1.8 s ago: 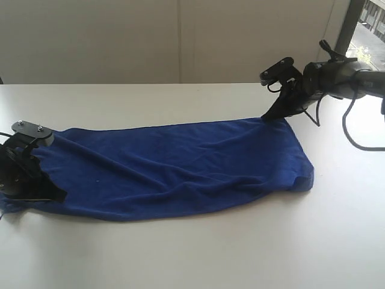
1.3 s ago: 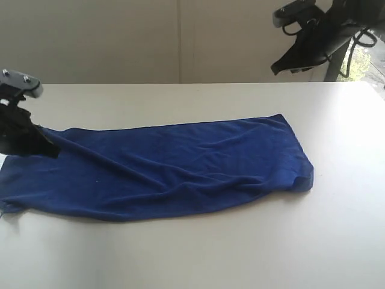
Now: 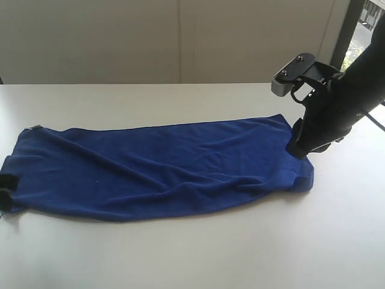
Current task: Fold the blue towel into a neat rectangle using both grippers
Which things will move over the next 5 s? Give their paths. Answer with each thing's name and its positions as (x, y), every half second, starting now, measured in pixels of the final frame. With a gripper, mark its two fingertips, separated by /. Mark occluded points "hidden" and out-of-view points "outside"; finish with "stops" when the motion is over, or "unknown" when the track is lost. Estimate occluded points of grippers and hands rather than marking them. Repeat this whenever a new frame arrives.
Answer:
blue towel: (154, 169) (154, 169) (154, 169) (154, 169) (154, 169) (154, 169) (154, 169) (155, 170) (161, 176) (169, 179) (169, 185)
robot's left gripper: outside/(13, 204) outside/(19, 196) outside/(18, 195) (1, 209)/(13, 203) (3, 210)/(9, 207) (5, 210)/(8, 209) (4, 209)/(8, 207) (4, 209)/(7, 207) outside/(1, 210) outside outside
robot's right gripper: (289, 154)/(300, 142) (287, 150)/(299, 139) (286, 147)/(297, 135) (289, 160)/(298, 147) (300, 168)/(298, 149) (305, 183)/(295, 159) (303, 196)/(294, 174) (313, 201)/(312, 200) (342, 212)/(342, 211) (357, 211)/(356, 211) (359, 216)/(358, 215)

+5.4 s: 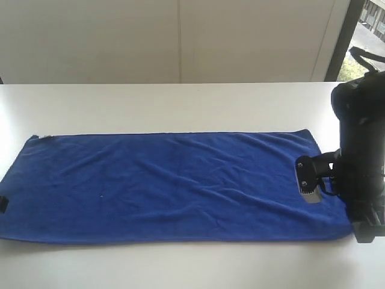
blue towel: (170, 189) (169, 190) (169, 190) (169, 190) (169, 190) (169, 190) (169, 190) (176, 192) (180, 193) stops
robot's left gripper: outside outside (16, 168)/(18, 168) (64, 161)/(66, 160) (68, 151)/(70, 151) (69, 153)/(71, 153) (70, 154)/(72, 154) (70, 154)/(72, 154) (70, 151)/(72, 151) (58, 151)/(60, 151) (19, 222)/(21, 222)
robot's right gripper: (366, 244)/(356, 218) (364, 222)/(356, 193) (316, 128)/(318, 126) (334, 196)/(334, 196) (359, 235)/(359, 234) (352, 198)/(352, 198) (349, 228)/(349, 228) (364, 247)/(364, 247) (362, 205)/(362, 205) (315, 139)/(315, 139) (308, 139)/(308, 139)

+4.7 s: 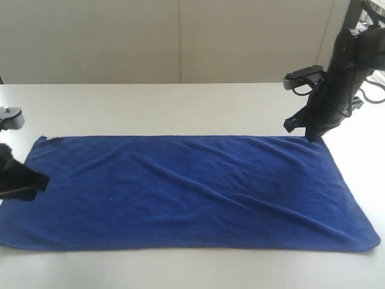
blue towel: (180, 193) (180, 193) (181, 193) (181, 192) (182, 192) (182, 192) (182, 192) (182, 192) (187, 192) (196, 192) (203, 192)
robot's left gripper: (32, 194)/(34, 195) (14, 229)/(16, 229) (13, 246)/(16, 246) (13, 249)/(16, 249) (17, 227)/(20, 227) (7, 124)/(9, 124) outside stops
robot's right gripper: (309, 141)/(309, 141) (307, 140)/(308, 140) (304, 142)/(304, 142) (308, 138)/(308, 138) (304, 119)/(304, 119) (305, 116)/(305, 116) (328, 181)/(329, 181) (323, 181)/(323, 181) (333, 181)/(333, 181) (352, 185)/(353, 185) (359, 169)/(359, 169)

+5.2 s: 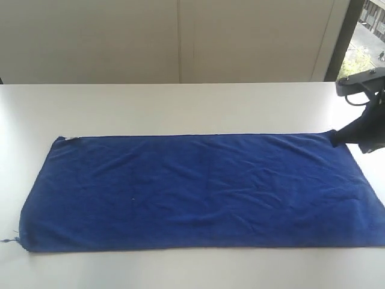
blue towel: (203, 192) (203, 192) (203, 192) (204, 192) (205, 192) (203, 193) (184, 192) (164, 192) (147, 192) (137, 192) (127, 192)
robot's right gripper: (364, 151)/(364, 151) (361, 177)/(382, 177) (350, 178)/(370, 176) (352, 181)/(362, 181) (358, 183)/(359, 183) (327, 168)/(328, 168) (279, 148)/(280, 147) (230, 137)/(231, 137) (184, 127)/(185, 126) (143, 133)/(144, 132) (86, 134)/(87, 134)

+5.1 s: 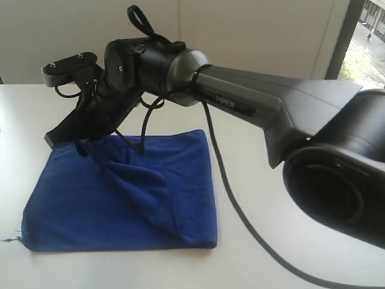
blue towel: (125, 192) (122, 192) (119, 192) (119, 192) (119, 192) (145, 193) (181, 193) (183, 194) (183, 194) (183, 194) (178, 204)
robot's left gripper: outside outside outside outside outside outside outside (47, 126)/(49, 127) (87, 130)/(89, 130) (104, 130)/(106, 130) (103, 131)/(105, 132)
robot's right gripper: (80, 136)/(81, 136) (64, 135)/(65, 134) (44, 153)/(72, 141) (124, 128)/(138, 116) (185, 173)/(185, 172) (215, 179)/(215, 179) (251, 184)/(251, 184) (221, 142)/(221, 142) (142, 205)/(142, 204) (138, 228)/(138, 228) (134, 250)/(134, 250)

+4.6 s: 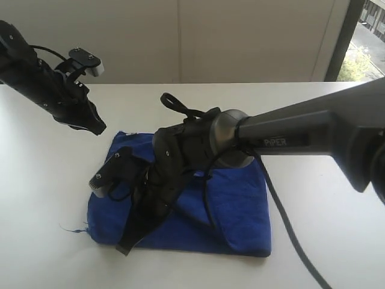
blue towel: (183, 194) (177, 207) stops
robot's left gripper: (104, 130)/(106, 131) (102, 132)/(103, 133) (94, 142)/(96, 145) (119, 127)/(120, 128) (131, 157)/(132, 157) (130, 160)/(131, 161) stops
robot's right gripper: (138, 230)/(138, 230) (131, 253)/(131, 253) (172, 149)/(172, 149) (185, 159)/(192, 147) (179, 162)/(183, 149) (167, 169)/(170, 155) (162, 174)/(163, 170) (151, 170)/(151, 170) (154, 174)/(156, 163) (154, 184)/(158, 158) (148, 188)/(149, 166)

